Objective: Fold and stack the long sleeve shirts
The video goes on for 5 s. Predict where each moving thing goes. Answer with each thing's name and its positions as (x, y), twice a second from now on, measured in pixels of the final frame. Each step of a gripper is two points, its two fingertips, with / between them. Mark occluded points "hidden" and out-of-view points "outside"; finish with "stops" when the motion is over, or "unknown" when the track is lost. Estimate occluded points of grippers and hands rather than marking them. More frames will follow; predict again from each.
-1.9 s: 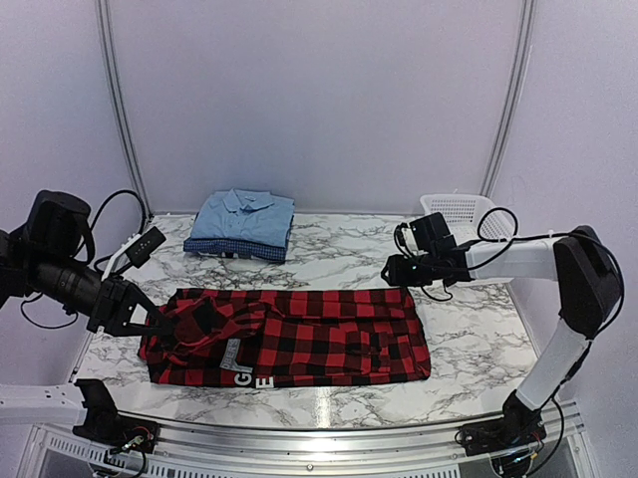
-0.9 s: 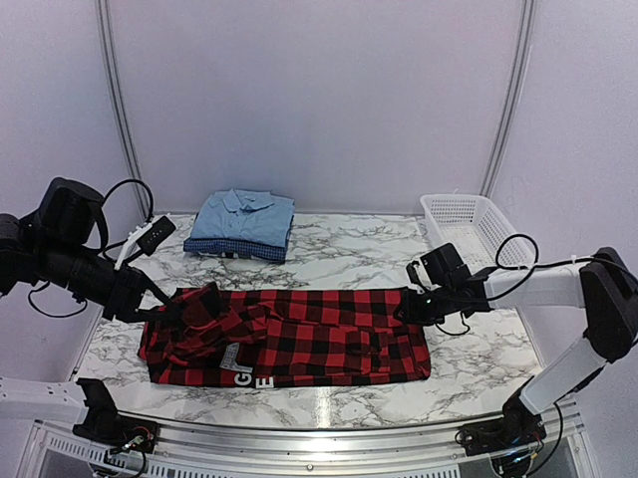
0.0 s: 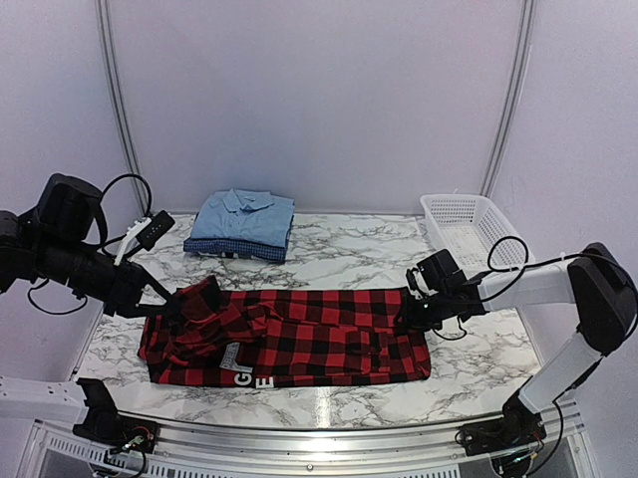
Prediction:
red and black plaid shirt: (284, 337) (276, 330) (271, 325) (278, 331) (284, 337) stops
robot's left gripper: (179, 308)/(179, 308) (160, 268)/(160, 268) (137, 242)/(137, 242) (175, 295)/(175, 295) (230, 301)/(230, 301) (302, 309)/(303, 310) (275, 274)/(297, 281) (207, 282)/(234, 281) (191, 297)/(217, 293) (189, 300)/(215, 296) (191, 304)/(217, 301)
robot's right gripper: (394, 321)/(400, 322) (397, 310)/(397, 310) (401, 305)/(401, 305) (402, 316)/(405, 316) (388, 302)/(407, 301) (374, 284)/(394, 279) (339, 309)/(359, 297) (315, 344)/(327, 329) (315, 349)/(328, 335) (315, 333)/(319, 331) (314, 297)/(314, 297)

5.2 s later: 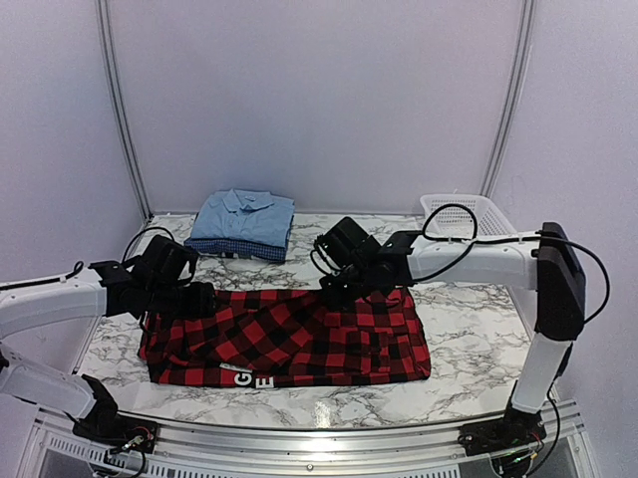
robot's left gripper: (194, 305)/(220, 303) (204, 295)/(229, 293) (214, 300)/(231, 298) (219, 303)/(233, 302) (221, 302)/(235, 301) (224, 306)/(237, 305) (224, 305)/(237, 304) (222, 304)/(236, 303) (192, 307)/(205, 302) (183, 311)/(193, 306) (186, 307)/(186, 307)
robot's right gripper: (334, 291)/(334, 291) (371, 296)/(371, 296) (385, 300)/(385, 300) (379, 293)/(379, 293) (381, 294)/(381, 294) (387, 291)/(398, 292) (386, 306)/(396, 306) (380, 303)/(390, 304) (382, 305)/(383, 305) (384, 301)/(384, 301) (385, 298)/(385, 298)

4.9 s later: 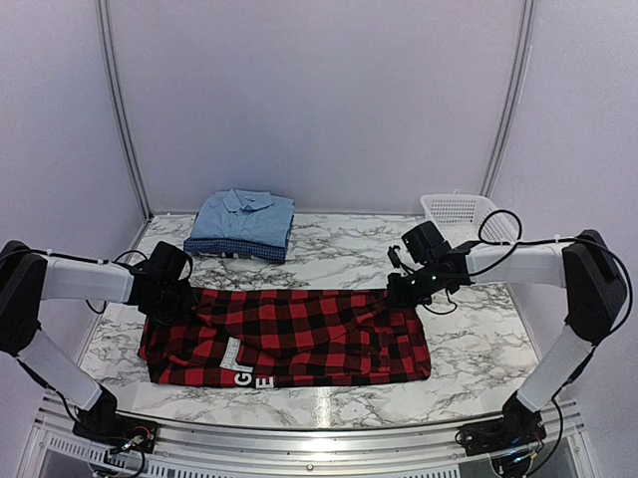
red and black plaid shirt: (285, 338) (283, 336) (282, 337) (282, 337) (282, 337) (282, 337) (282, 337) (306, 337) (332, 337) (363, 337) (398, 332)
robot's left gripper: (188, 307)/(188, 307) (179, 305)/(179, 305) (173, 309)/(182, 304) (196, 294)/(204, 290) (243, 335)/(245, 334) (241, 335)/(244, 334) (226, 333)/(229, 331) (227, 319)/(236, 314) (228, 309)/(237, 305) (254, 298)/(262, 296) (327, 272)/(335, 269)
robot's right gripper: (385, 302)/(385, 302) (389, 295)/(389, 295) (388, 320)/(400, 319) (358, 292)/(372, 290) (340, 312)/(352, 310) (345, 304)/(358, 300) (344, 313)/(357, 308) (385, 314)/(399, 313) (413, 318)/(429, 319) (397, 302)/(415, 301) (406, 298)/(424, 297)

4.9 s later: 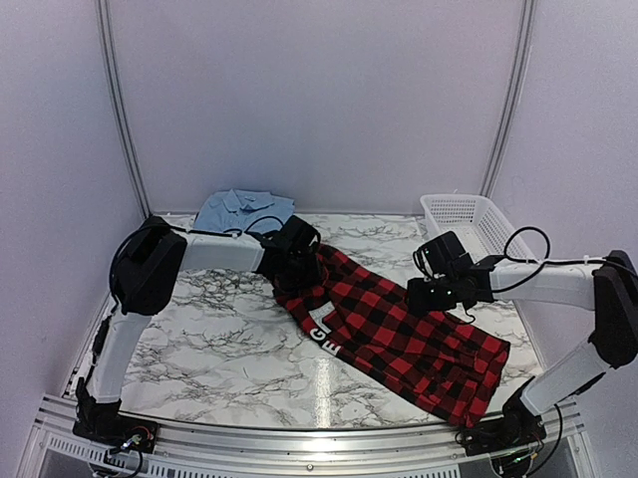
red and black plaid shirt: (393, 334) (412, 328) (409, 329) (401, 326) (376, 304) (375, 304) (371, 312) (365, 327) (363, 333) (363, 333) (370, 329)
robot's left gripper: (308, 281)/(316, 279) (329, 253)/(341, 248) (323, 197)/(337, 190) (289, 209)/(305, 203) (263, 217)/(279, 210) (277, 256)/(293, 250) (282, 262)/(298, 256) (283, 270)/(298, 265) (282, 269)/(297, 264) (273, 266)/(289, 260) (276, 268)/(292, 263)
robot's right gripper: (406, 299)/(424, 299) (389, 282)/(409, 279) (356, 289)/(375, 281) (347, 304)/(368, 297) (319, 262)/(340, 265) (340, 270)/(365, 260) (364, 298)/(391, 290) (326, 313)/(357, 312) (345, 235)/(370, 235) (343, 250)/(348, 251) (363, 250)/(368, 251)

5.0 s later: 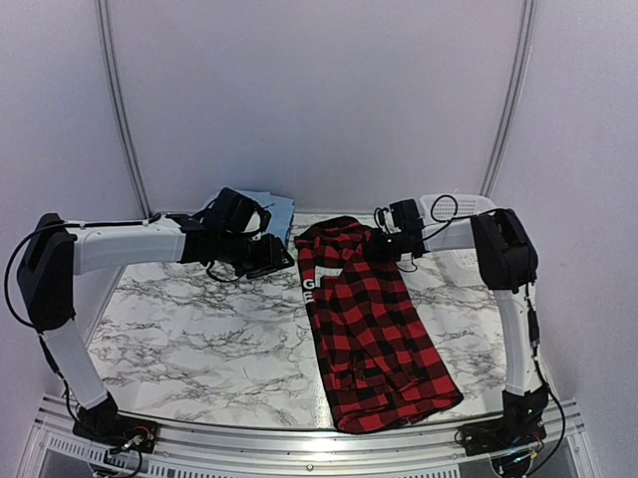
red and black plaid shirt: (371, 329) (380, 324) (380, 324) (377, 317) (367, 305) (367, 305) (365, 305) (353, 310) stops
robot's left gripper: (277, 269)/(293, 263) (296, 282)/(312, 277) (304, 333)/(322, 330) (299, 341)/(318, 337) (291, 349)/(309, 345) (315, 381)/(327, 377) (311, 382)/(311, 382) (295, 391)/(306, 388) (273, 383)/(296, 379) (278, 344)/(298, 337) (289, 349)/(309, 344)
robot's right gripper: (367, 249)/(371, 251) (383, 249)/(392, 251) (371, 278)/(385, 278) (360, 287)/(376, 285) (353, 280)/(380, 278) (397, 319)/(426, 318) (408, 346)/(436, 346) (400, 366)/(423, 369) (401, 374)/(423, 378) (399, 364)/(417, 372) (391, 359)/(407, 368)

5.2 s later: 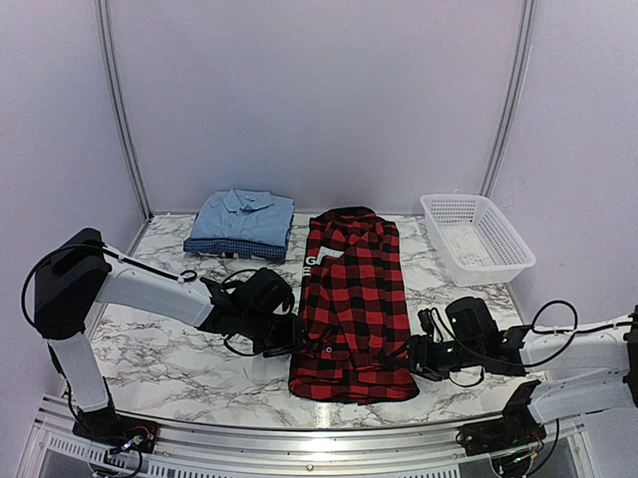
red and black plaid shirt: (353, 310) (353, 309) (353, 309) (353, 309) (354, 302) (355, 295) (356, 288) (353, 276) stops
robot's left gripper: (293, 351)/(311, 347) (293, 351)/(310, 347) (294, 351)/(308, 348) (302, 351)/(308, 349) (302, 351)/(306, 350) (305, 349)/(305, 349) (323, 291)/(323, 291) (310, 286)/(316, 283) (290, 276)/(311, 266) (292, 323)/(309, 318) (305, 318)/(313, 315)
robot's right gripper: (389, 359)/(405, 367) (400, 358)/(417, 367) (386, 355)/(403, 362) (380, 353)/(394, 359) (379, 353)/(388, 356) (390, 346)/(390, 346) (393, 300)/(393, 300) (386, 288)/(392, 291) (398, 267)/(414, 272) (406, 314)/(421, 315) (404, 314)/(411, 315)

